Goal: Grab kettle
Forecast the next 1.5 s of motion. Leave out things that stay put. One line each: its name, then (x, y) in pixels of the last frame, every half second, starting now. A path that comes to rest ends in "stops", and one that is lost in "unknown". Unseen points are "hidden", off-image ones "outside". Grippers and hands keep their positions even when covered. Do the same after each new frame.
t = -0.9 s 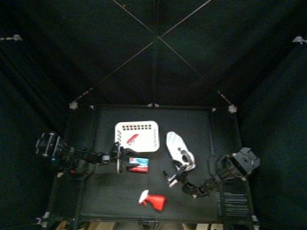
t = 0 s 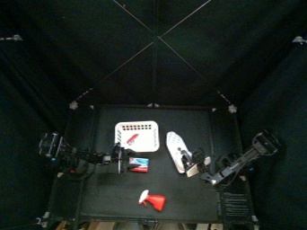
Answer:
white toy kettle: (185, 161) (185, 161) (186, 161) (194, 154)

